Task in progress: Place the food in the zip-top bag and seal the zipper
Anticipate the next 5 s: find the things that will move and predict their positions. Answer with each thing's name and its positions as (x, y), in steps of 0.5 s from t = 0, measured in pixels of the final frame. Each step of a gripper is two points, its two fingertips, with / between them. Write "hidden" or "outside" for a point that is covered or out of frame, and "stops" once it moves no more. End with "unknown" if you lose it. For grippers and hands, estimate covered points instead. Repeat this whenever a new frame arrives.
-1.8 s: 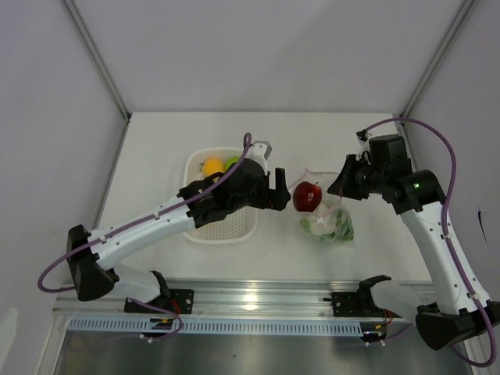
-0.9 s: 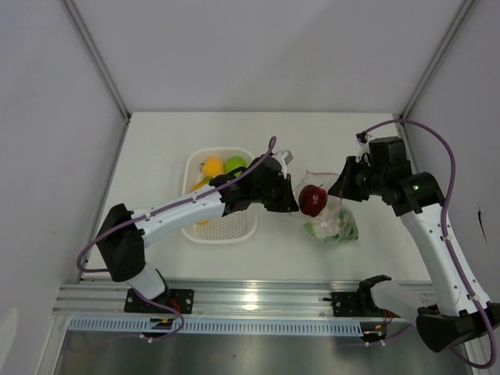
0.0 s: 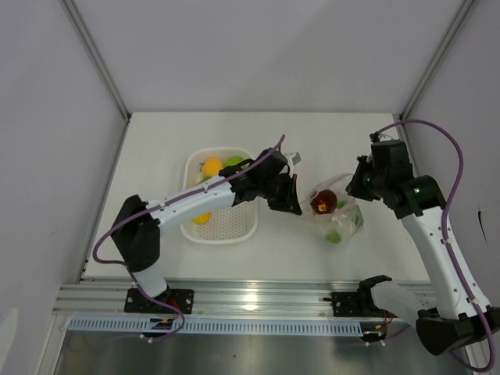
red apple: (323, 202) (324, 195) (321, 200) (320, 202) (318, 203) (318, 202) (318, 202) (319, 199) (317, 197) (313, 198) (312, 197)
yellow pear-like fruit: (200, 213) (200, 213) (200, 213) (200, 213) (200, 213) (200, 213) (202, 211) (248, 193) (298, 188) (318, 197) (318, 207)
robot's left gripper: (301, 212)/(301, 212) (299, 202)/(299, 202) (240, 173)/(265, 175) (193, 208)/(218, 197) (197, 223)/(219, 207) (192, 224)/(208, 207) (198, 218)/(207, 208) (232, 197)/(245, 188) (298, 192)/(309, 191) (315, 198)/(326, 201) (317, 204)/(329, 207)
robot's right gripper: (348, 188)/(348, 188) (351, 189)/(351, 189) (346, 189)/(346, 189) (342, 191)/(342, 191) (340, 191)/(340, 191) (339, 191)/(339, 191) (339, 191)/(339, 191) (340, 188)/(340, 188) (336, 187)/(336, 187) (331, 188)/(331, 188) (328, 182)/(328, 182)

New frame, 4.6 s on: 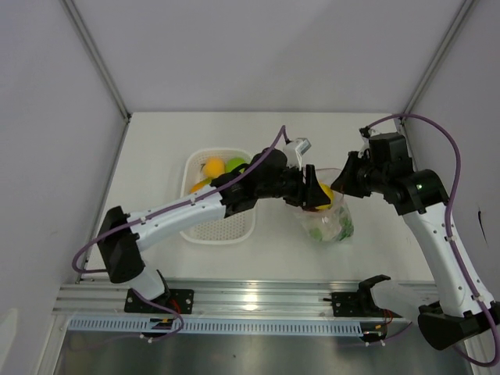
clear zip-top bag: (325, 205) (325, 206) (319, 207) (298, 209) (307, 205) (325, 199) (326, 203) (326, 205) (321, 208) stops
red apple: (312, 198) (312, 197) (306, 196) (287, 197) (296, 196) (315, 194) (316, 196) (315, 198) (309, 200) stops
yellow pear-like fruit: (320, 197) (318, 208) (314, 217) (306, 215) (316, 212) (335, 207) (332, 213) (326, 216) (317, 220) stops
orange-green mango: (202, 190) (202, 190) (202, 190) hidden hidden hidden (202, 190) (202, 190) (202, 190) (203, 190) (224, 169)
green-white lettuce: (331, 223) (332, 224) (324, 227) (295, 234) (312, 225) (342, 212) (340, 217) stops
robot's left gripper: (317, 198)/(329, 201) (319, 206)/(331, 210) (302, 199)/(322, 211) (279, 189)/(299, 203) (292, 173)/(314, 187) (250, 176)/(273, 182) (211, 193)/(237, 189) (195, 175)/(221, 182) (198, 180)/(220, 193) (193, 190)/(209, 202) (211, 176)/(226, 185)
robot's right gripper: (331, 186)/(331, 186) (328, 182)/(328, 182) (331, 183)/(331, 183) (323, 183)/(323, 183) (326, 177)/(326, 177) (344, 176)/(344, 176) (342, 185)/(342, 185) (337, 183)/(337, 183) (327, 187)/(327, 187) stops

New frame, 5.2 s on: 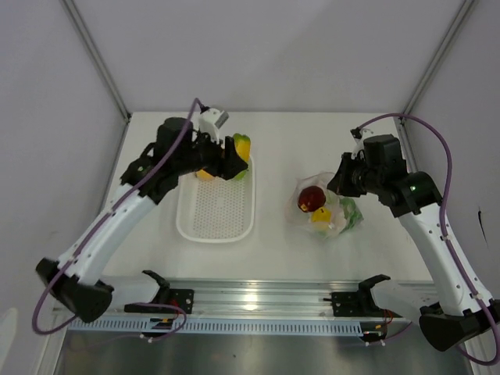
clear zip-top bag: (323, 206) (316, 208) (315, 206) (315, 204) (312, 205) (308, 206) (306, 207) (308, 208) (312, 207) (318, 203) (321, 203)
red apple: (312, 198) (306, 202) hidden hidden hidden (291, 209) (292, 207) (294, 206) (299, 204) (309, 197) (322, 193)
yellow pear-like fruit: (321, 218) (313, 221) (309, 219) (306, 219) (303, 221) (300, 223) (301, 225) (305, 227) (310, 227) (317, 225) (326, 221)
orange-green mango: (241, 152) (302, 186) (305, 185) (308, 186) (306, 190) (303, 193) (303, 196) (306, 199) (310, 201) (318, 199) (332, 197)
green-white lettuce: (339, 216) (331, 223) (325, 224) (322, 224) (320, 225) (317, 227) (316, 228) (319, 226) (322, 224) (321, 222) (315, 224)
robot's left gripper: (232, 158)/(247, 166) (299, 188)/(308, 196) (309, 180)/(324, 185) (305, 190)/(321, 192) (306, 198)/(330, 205) (294, 193)/(320, 203) (289, 190)/(314, 206) (284, 177)/(310, 194) (261, 204)/(278, 210) (290, 220)/(290, 220) (314, 195)/(314, 195)
robot's right gripper: (329, 186)/(329, 186) (323, 184)/(323, 184) (319, 182)/(319, 182) (320, 177)/(320, 177) (318, 176)/(318, 176) (318, 174)/(318, 174) (317, 180)/(317, 180) (321, 183)/(321, 183) (322, 184)/(322, 184) (323, 184)/(323, 184) (349, 179)/(349, 179)

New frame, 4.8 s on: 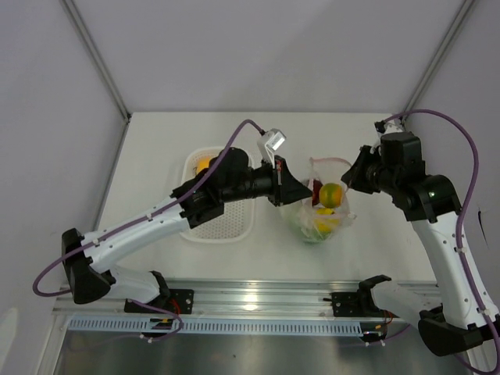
clear zip-top bag: (319, 202) (323, 205) (327, 209) (332, 205) stops
red apple: (320, 192) (325, 195) (330, 197) (333, 194) (331, 197) stops
orange-green mango: (330, 195) (334, 200) (338, 205) (342, 202) (342, 203) (339, 203) stops
green apple: hidden hidden (235, 168) hidden hidden (235, 168) (235, 168) (235, 168) (235, 168) (251, 174) (283, 186)
green-white lettuce: (312, 224) (318, 224) (324, 224) (331, 221) (335, 221) stops
robot's left gripper: (312, 193)/(312, 193) (298, 212)/(298, 212) (303, 206)/(303, 206) (273, 185)/(294, 194) (223, 159)/(247, 159) (226, 157)/(249, 158) (223, 156)/(247, 157) (224, 164)/(247, 164) (226, 170)/(244, 170) (224, 172)/(242, 172) (254, 166)/(268, 172)
robot's right gripper: (343, 177)/(343, 177) (347, 186)/(347, 186) (348, 190)/(348, 190) (354, 182)/(354, 182) (352, 182)/(352, 182) (348, 180)/(348, 180) (347, 183)/(347, 183) stops

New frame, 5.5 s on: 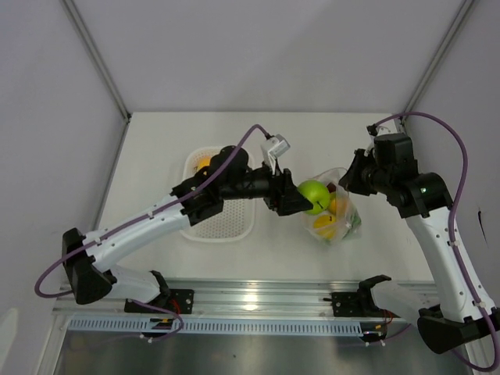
orange peach: (207, 168) (207, 168) (207, 168) (207, 168) hidden (207, 168) (209, 168) (210, 168) (211, 168) (211, 169) (226, 159)
robot's left gripper: (301, 193)/(313, 205) (309, 192)/(327, 202) (303, 198)/(322, 207) (292, 182)/(318, 197) (214, 158)/(243, 160) (200, 150)/(226, 155) (198, 161)/(223, 165) (201, 167)/(224, 171) (200, 164)/(223, 168) (202, 165)/(222, 169) (207, 157)/(229, 159)

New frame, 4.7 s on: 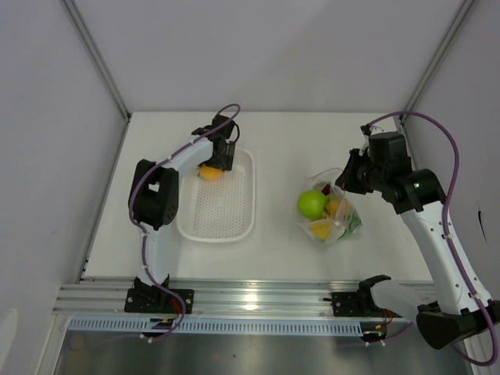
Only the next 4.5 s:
clear zip-top bag: (326, 207) (328, 206) (324, 206) (324, 208) (324, 208) (324, 208) (324, 208) (326, 207) (338, 195) (347, 193)
red apple: (323, 195) (324, 193) (325, 196) (320, 198) (320, 198) (320, 198) (320, 198) (322, 196) (335, 184) (347, 178)
yellow pear-like fruit: (321, 228) (322, 227) (320, 228) (320, 230) (320, 230) (320, 230) (320, 231) (322, 229) (332, 214) (336, 212)
orange-green mango: (336, 206) (337, 205) (334, 206) (331, 206) (330, 206) (330, 206) (331, 206) (334, 205) (349, 198) (359, 192)
green apple: (312, 204) (314, 202) (310, 202) (310, 206) (310, 206) (310, 206) (310, 207) (312, 205) (326, 190) (334, 186)
orange peach: (211, 170) (234, 154) (242, 161) (229, 203) (228, 214) stops
green-white lettuce: (337, 223) (339, 222) (333, 225) (334, 224) (334, 224) (334, 224) (334, 224) (334, 223) (336, 219) (351, 213)
robot's left gripper: (202, 167)/(223, 170) (219, 146)/(241, 148) (234, 159)/(251, 164) (219, 199)/(240, 199) (213, 206)/(239, 205) (234, 191)/(260, 190) (277, 214)/(297, 215) (297, 220)/(298, 220) (328, 186)/(328, 186) (309, 218)/(309, 218)
robot's right gripper: (337, 182)/(337, 182) (337, 182)/(337, 182) (339, 181)/(339, 181) (334, 183)/(334, 183) (333, 183)/(333, 183) (333, 183)/(333, 183) (334, 184)/(334, 184) (334, 184)/(334, 184) (366, 163)/(366, 163) (353, 193)/(353, 193)

